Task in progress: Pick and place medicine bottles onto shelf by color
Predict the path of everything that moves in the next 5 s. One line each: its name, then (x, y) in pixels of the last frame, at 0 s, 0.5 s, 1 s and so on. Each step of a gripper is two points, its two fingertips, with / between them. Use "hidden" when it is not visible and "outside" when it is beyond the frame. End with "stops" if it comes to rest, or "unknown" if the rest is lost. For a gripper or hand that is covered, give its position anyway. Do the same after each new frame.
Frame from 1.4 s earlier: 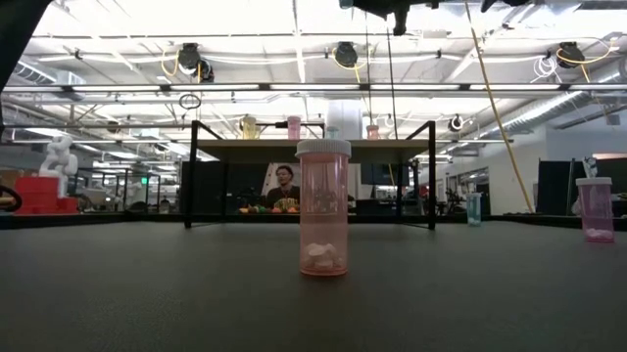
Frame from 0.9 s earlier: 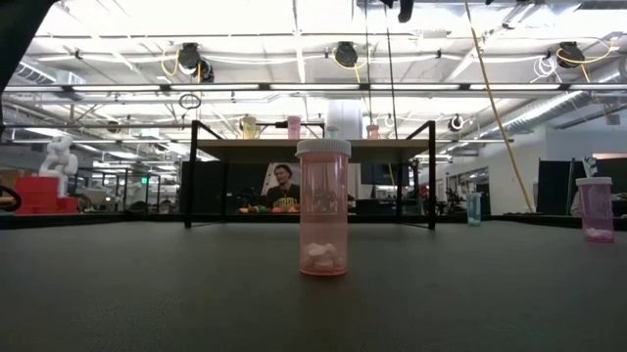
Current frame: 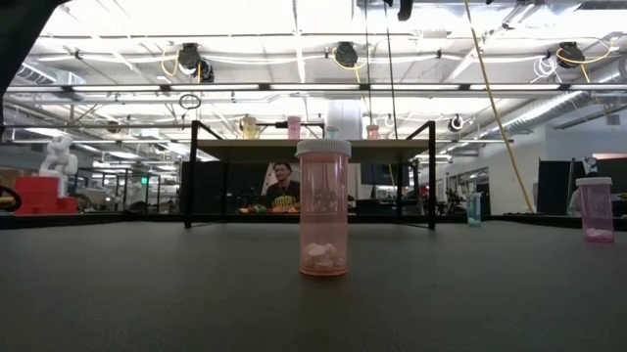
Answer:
blue pill bottle: hidden hidden hidden (346, 10) (341, 55) (335, 101) (332, 128) stops
right gripper: outside outside outside (369, 18)/(360, 5) (389, 28)/(379, 14) (409, 38)/(398, 24) (420, 43)/(409, 28) (419, 41)/(409, 26) (418, 42)/(410, 26) (419, 47)/(413, 30) (419, 52)/(415, 33)

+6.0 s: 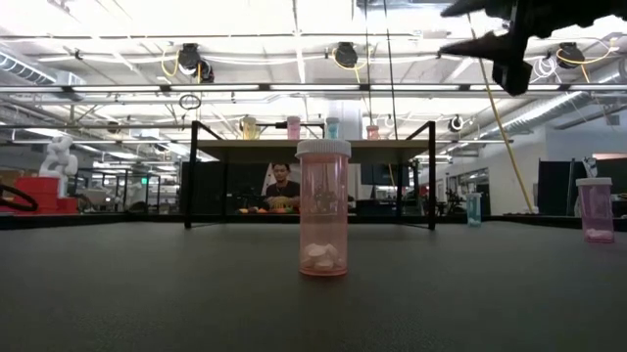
orange pill bottle: (323, 207) (323, 207) (323, 207) (323, 207) (323, 208) (324, 205) (336, 146) (358, 55) (367, 45) (368, 83) (370, 115)
left gripper: outside outside (286, 23)/(269, 27) (340, 93)/(316, 110) (358, 132)/(337, 148) (354, 145)/(340, 153) (361, 95)/(347, 108) (370, 24)/(360, 37) (376, 24)/(367, 32) (377, 64)/(369, 71) (379, 99)/(371, 104)

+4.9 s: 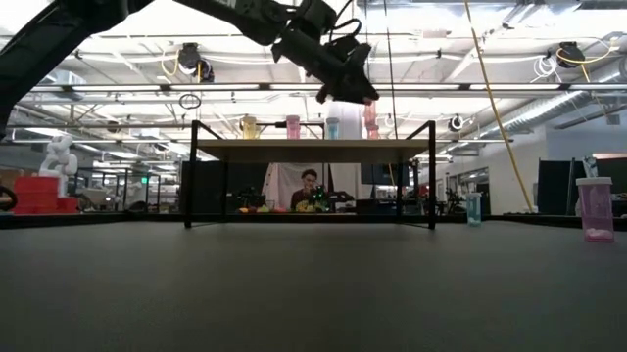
orange pill bottle: (369, 113) (372, 119) (375, 125) stops
left gripper: (378, 97)/(370, 103) (382, 106)/(373, 111) (385, 115)/(376, 118) (388, 120)/(376, 123) (389, 119)/(371, 124) (390, 97)/(376, 105) (378, 32)/(367, 43) outside outside outside outside
right gripper: outside outside outside outside outside outside outside outside (431, 33)/(431, 11) (440, 29)/(438, 11) (446, 26)/(442, 12)

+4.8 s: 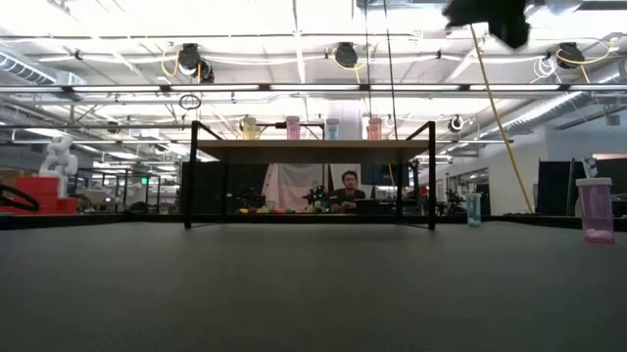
orange pill bottle: hidden hidden hidden hidden hidden hidden hidden hidden (106, 92) (310, 86) (370, 86)
left gripper: outside outside outside outside outside outside outside outside (143, 41)/(101, 61) (318, 62)/(300, 75) (371, 70)/(360, 80)

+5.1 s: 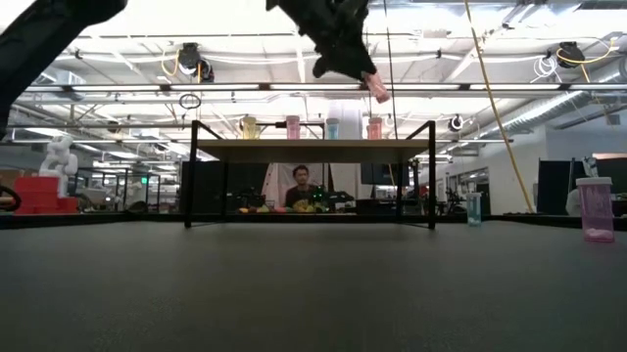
orange pill bottle: (375, 86) (372, 120) (374, 119) (374, 119) (373, 118) (373, 119) (374, 120) (374, 123) (375, 123) (376, 125) (370, 129)
left gripper: (375, 71)/(364, 81) (372, 108)/(362, 114) (374, 106)/(364, 112) (373, 105)/(364, 112) (372, 105)/(363, 112) (372, 105)/(362, 112) (373, 107)/(364, 113) (373, 111)/(363, 117) (374, 110)/(364, 117) (377, 113)/(366, 119) (379, 115)/(369, 122)

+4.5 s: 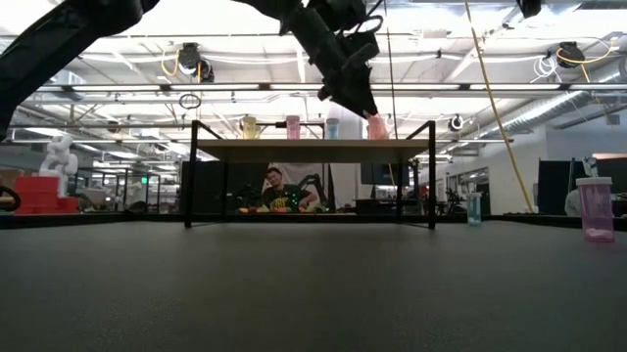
orange pill bottle: (376, 125) (370, 129) (365, 134) (364, 134) (364, 134) (363, 134) (363, 134) (362, 134) (362, 134) (360, 129) (359, 122)
left gripper: (377, 113)/(366, 119) (379, 115)/(369, 122) (371, 116)/(360, 123) (365, 118)/(356, 125) (362, 138)/(346, 138) (360, 122)/(347, 124) (358, 107)/(348, 110) (357, 91)/(350, 97) (332, 93)/(324, 99) (327, 82)/(318, 88) (326, 67)/(318, 73)
right gripper: outside outside outside outside outside outside outside (389, 81)/(383, 74) (369, 120)/(365, 116) stops

